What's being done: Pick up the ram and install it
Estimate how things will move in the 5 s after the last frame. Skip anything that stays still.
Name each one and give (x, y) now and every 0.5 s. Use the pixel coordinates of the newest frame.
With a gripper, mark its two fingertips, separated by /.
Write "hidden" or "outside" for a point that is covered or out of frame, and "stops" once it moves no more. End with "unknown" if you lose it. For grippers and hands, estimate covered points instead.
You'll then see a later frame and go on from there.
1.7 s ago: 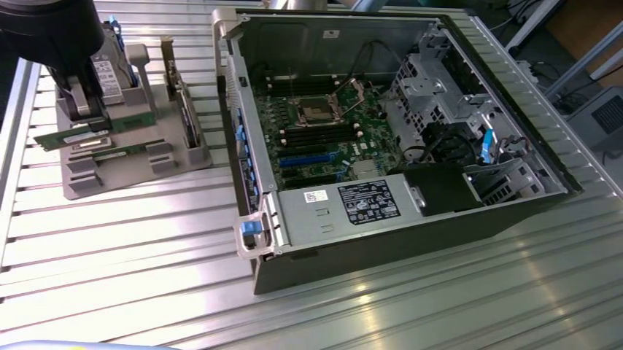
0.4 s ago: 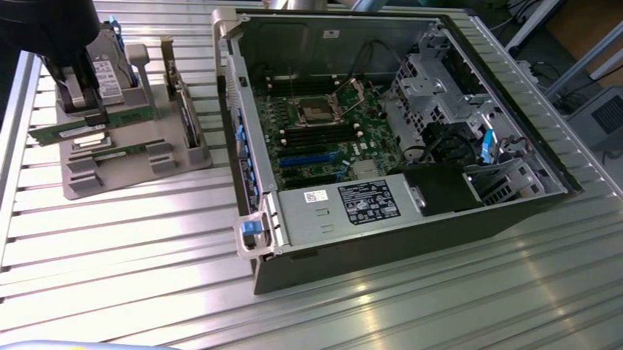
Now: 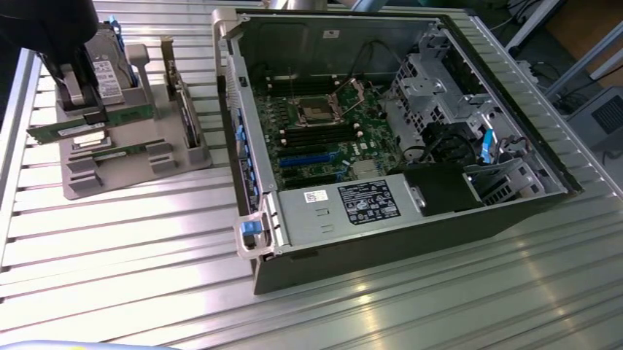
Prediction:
green RAM stick: (92, 123) (90, 120) (88, 116) (87, 112) (82, 103) (77, 94) (73, 85) (68, 76) (74, 75) (84, 74) (91, 74)
black robot gripper: (96, 123)/(95, 120) (94, 120)/(93, 116) (92, 116)/(91, 112) (91, 112)/(90, 108) (86, 103)/(85, 99) (81, 93)/(80, 89) (76, 84)/(76, 80) (71, 75)/(71, 71) (78, 74)/(78, 70) (88, 73)/(88, 70) (94, 73)/(94, 69)

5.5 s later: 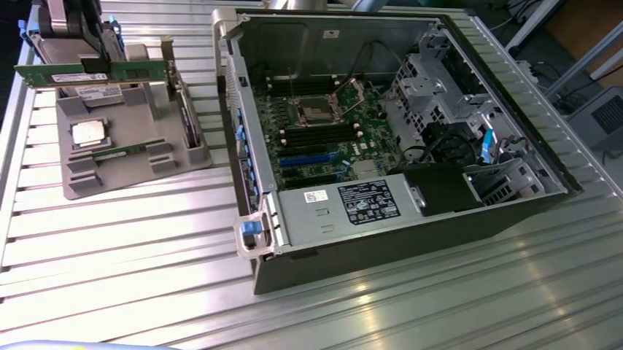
green RAM stick: (93, 74) (106, 73) (118, 73) (129, 73) (140, 72) (151, 72) (164, 72) (176, 71) (189, 71) (200, 70) (211, 70)
black robot gripper: (97, 73)/(97, 69) (110, 72)/(110, 68) (122, 72)/(122, 68) (133, 72)/(133, 68) (145, 71)/(145, 67) (156, 71)/(156, 67) (169, 71)/(169, 67) (181, 70)/(181, 66) (194, 70)/(194, 66) (205, 70)/(205, 66) (216, 69)/(216, 65)

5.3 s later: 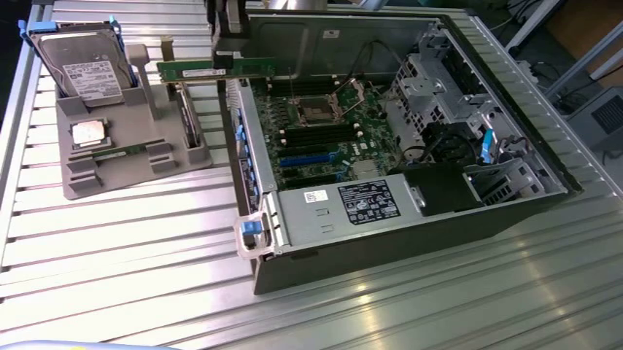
green RAM stick: (217, 69) (232, 69) (240, 68) (250, 68) (262, 68) (270, 68) (277, 67) (286, 67) (295, 67) (303, 67) (308, 67)
black robot gripper: (223, 69)/(223, 65) (238, 68)/(238, 64) (246, 68)/(246, 64) (257, 68)/(257, 64) (269, 67)/(269, 63) (276, 67)/(276, 63) (283, 67)/(283, 63) (292, 67)/(292, 63) (302, 66)/(302, 62) (310, 66)/(310, 62) (315, 66)/(315, 62)

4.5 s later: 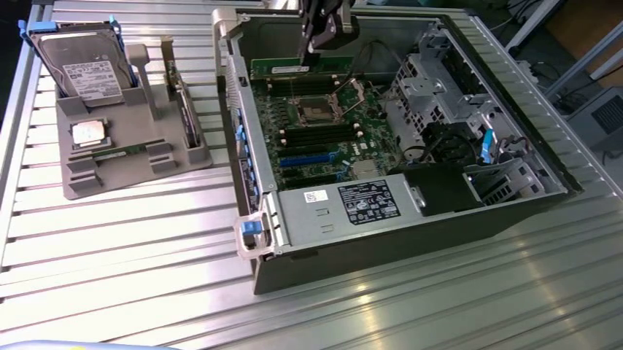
green RAM stick: (303, 67) (308, 67) (316, 66) (322, 66) (330, 66) (339, 66) (347, 66) (354, 66) (362, 65) (367, 65) (373, 65)
black robot gripper: (310, 66)/(310, 62) (315, 66)/(315, 62) (322, 65)/(322, 61) (329, 65)/(329, 61) (337, 65)/(337, 61) (347, 65)/(347, 61) (354, 65)/(354, 61) (362, 65)/(362, 61) (369, 64)/(369, 60) (375, 64)/(375, 60) (381, 64)/(381, 60)

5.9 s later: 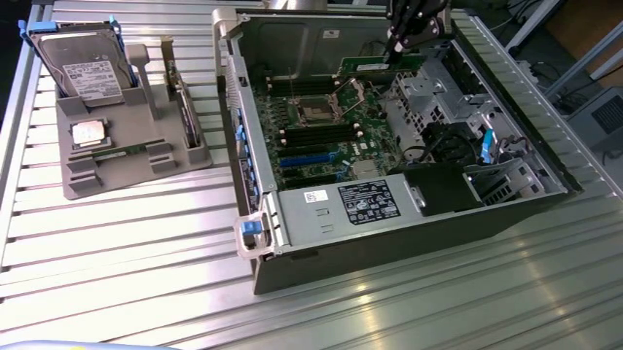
green RAM stick: (383, 64) (387, 64) (388, 65) (388, 66) (387, 69) (385, 71) (384, 74) (382, 78) (381, 81) (379, 85) (377, 88)
black robot gripper: (390, 64)/(390, 60) (395, 63)/(395, 59) (397, 64)/(397, 60) (396, 65)/(396, 61) (394, 68)/(394, 64) (393, 70)/(393, 66) (391, 73)/(391, 69) (389, 77)/(389, 73) (388, 80)/(388, 76) (386, 84)/(386, 80) (384, 87)/(384, 83)

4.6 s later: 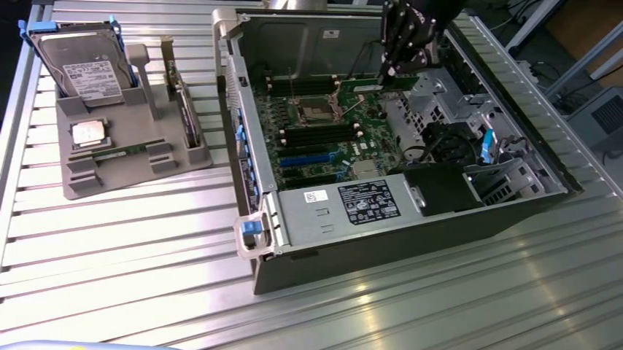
green RAM stick: (379, 86) (377, 88) (375, 91) (374, 94) (373, 96) (372, 99) (371, 100) (370, 103) (368, 105) stops
black robot gripper: (386, 85)/(386, 81) (384, 87)/(384, 84) (382, 90)/(382, 86) (381, 93)/(381, 89) (380, 95)/(380, 91) (378, 98)/(378, 94) (378, 99)/(378, 95) (376, 102)/(376, 98) (375, 104)/(375, 100) stops

